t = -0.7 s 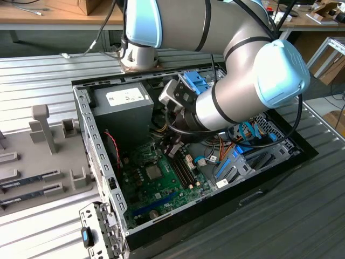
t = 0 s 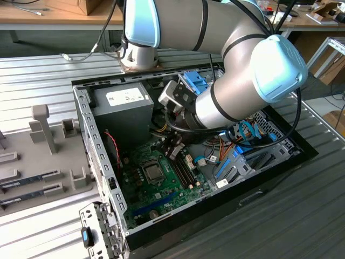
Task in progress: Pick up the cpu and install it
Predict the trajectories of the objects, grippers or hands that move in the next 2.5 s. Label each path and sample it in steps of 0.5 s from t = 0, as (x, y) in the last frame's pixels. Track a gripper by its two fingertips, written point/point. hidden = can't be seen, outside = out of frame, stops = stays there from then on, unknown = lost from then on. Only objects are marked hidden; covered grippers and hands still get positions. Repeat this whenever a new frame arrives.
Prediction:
gripper: (160, 149)/(160, 149) (160, 149)/(160, 150) (162, 156)/(162, 156) (162, 158)/(162, 158) (162, 161)/(162, 161) (162, 164)/(162, 164)

